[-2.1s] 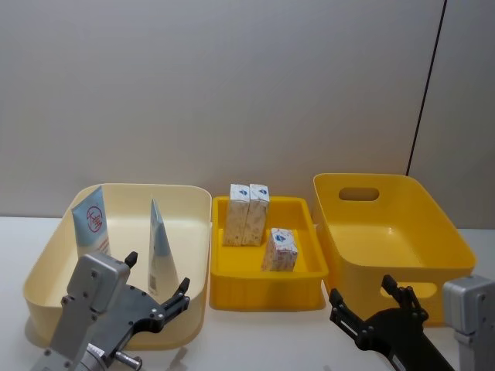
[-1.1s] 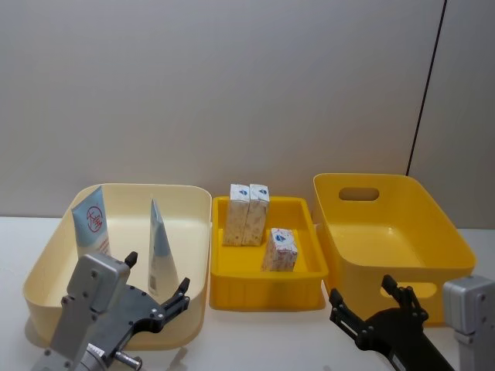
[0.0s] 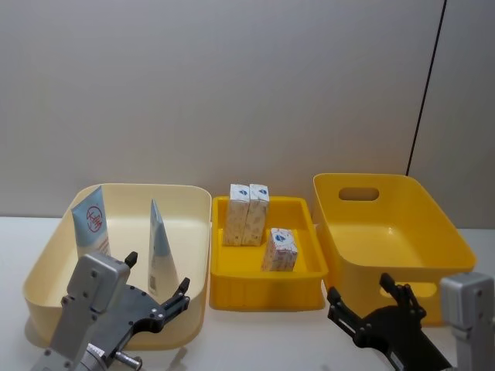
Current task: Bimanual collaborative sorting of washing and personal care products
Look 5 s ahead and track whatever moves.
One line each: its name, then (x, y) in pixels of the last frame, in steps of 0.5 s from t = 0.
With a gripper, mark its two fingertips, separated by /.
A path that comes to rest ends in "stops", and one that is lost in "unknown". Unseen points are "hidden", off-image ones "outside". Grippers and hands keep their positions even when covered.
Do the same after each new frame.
pink patterned tissue pack: (280, 251) (280, 251) (280, 251) (280, 251) (280, 251) (280, 251) (280, 251) (278, 251) (274, 251) (273, 250) (270, 244)
robot's right gripper: (331, 290)/(383, 275) (305, 246)/(356, 233) (281, 219)/(330, 210) (271, 216)/(319, 210) (262, 226)/(308, 223) (258, 239)/(304, 236) (259, 248)/(304, 245) (255, 245)/(299, 242) (259, 240)/(288, 239) (264, 239)/(282, 238) (262, 233)/(280, 232)

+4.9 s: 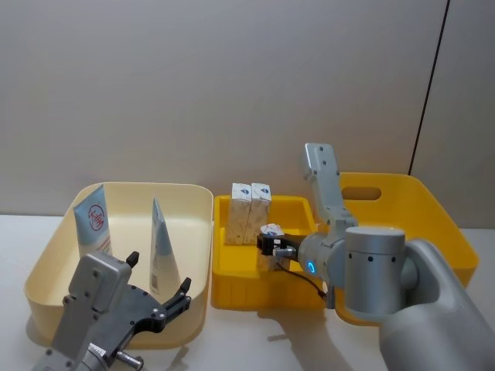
pink patterned tissue pack: (272, 248) (263, 229) (271, 169) (336, 145) (378, 162) (400, 225) (414, 285) stops
robot's left gripper: (135, 253)/(185, 279) (135, 253)/(185, 279) (135, 253)/(185, 279) (135, 253)/(185, 279) (135, 253)/(185, 279) (135, 253)/(185, 279) (135, 250)/(185, 277) (146, 223)/(193, 250) (146, 212)/(193, 235) (138, 213)/(183, 234) (145, 217)/(171, 229)
robot's right gripper: (263, 237)/(281, 236) (258, 205)/(276, 204) (267, 146)/(287, 144) (336, 104)/(357, 103) (379, 136)/(400, 135) (383, 185)/(416, 185) (378, 208)/(426, 208) (378, 214)/(427, 214) stops

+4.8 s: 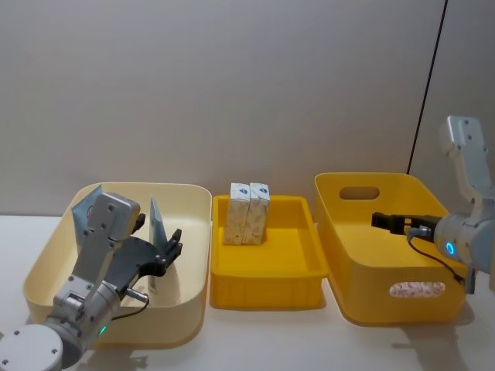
blue and white tube: (162, 255) (156, 255) (155, 255) (154, 255) (153, 254) (151, 252) (153, 248) (155, 239) (161, 210) (167, 177) (172, 159)
robot's left gripper: (141, 215)/(177, 231) (150, 221)/(164, 227) (151, 222)/(161, 226) (151, 222)/(161, 227) (151, 220)/(161, 224) (151, 216)/(161, 221) (152, 215)/(162, 220) (156, 205)/(166, 209) (161, 175)/(171, 180) (167, 139)/(177, 145) (171, 123)/(182, 129)
robot's right gripper: (378, 217)/(427, 217) (378, 217)/(427, 217) (378, 217)/(427, 217) (378, 217)/(427, 217) (378, 217)/(427, 217) (378, 217)/(427, 217) (378, 217)/(427, 217) (378, 217)/(427, 217) (378, 216)/(427, 217) (356, 207)/(404, 204) (320, 201)/(364, 194)

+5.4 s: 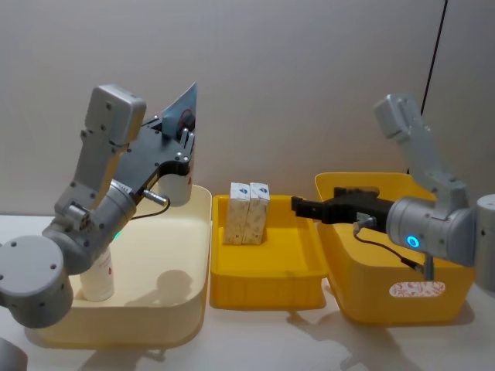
blue and white tube: (178, 148) (192, 137) (201, 134) (205, 136) (205, 136) (204, 135) (200, 134) (216, 131) (266, 122) (329, 115) (377, 120)
robot's left gripper: (178, 110)/(189, 116) (191, 93)/(203, 99) (202, 94)/(213, 99) (204, 97)/(216, 102) (204, 98)/(216, 104) (204, 98)/(215, 104) (203, 97)/(218, 105) (192, 90)/(230, 110) (185, 88)/(237, 114) stops
robot's right gripper: (295, 202)/(336, 190) (248, 203)/(286, 181) (188, 200)/(224, 167) (174, 193)/(210, 159) (178, 180)/(207, 154) (180, 176)/(205, 154) (181, 175)/(206, 153) (190, 171)/(215, 150) (239, 159)/(265, 140) (304, 152)/(331, 136) (360, 159)/(389, 145)

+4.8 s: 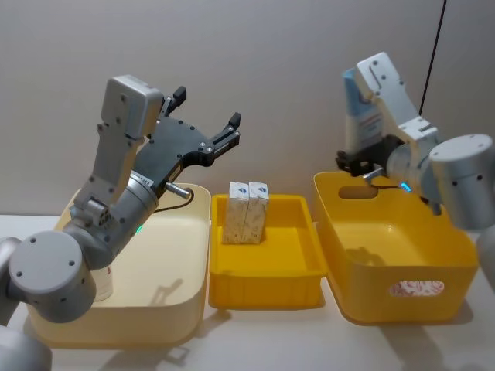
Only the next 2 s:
blue and white tube: (365, 114) (394, 128) (393, 210) (387, 241) (385, 245)
robot's right gripper: (342, 154)/(370, 139) (376, 171)/(403, 158) (385, 191)/(414, 177) (386, 208)/(423, 192) (393, 214)/(430, 199)

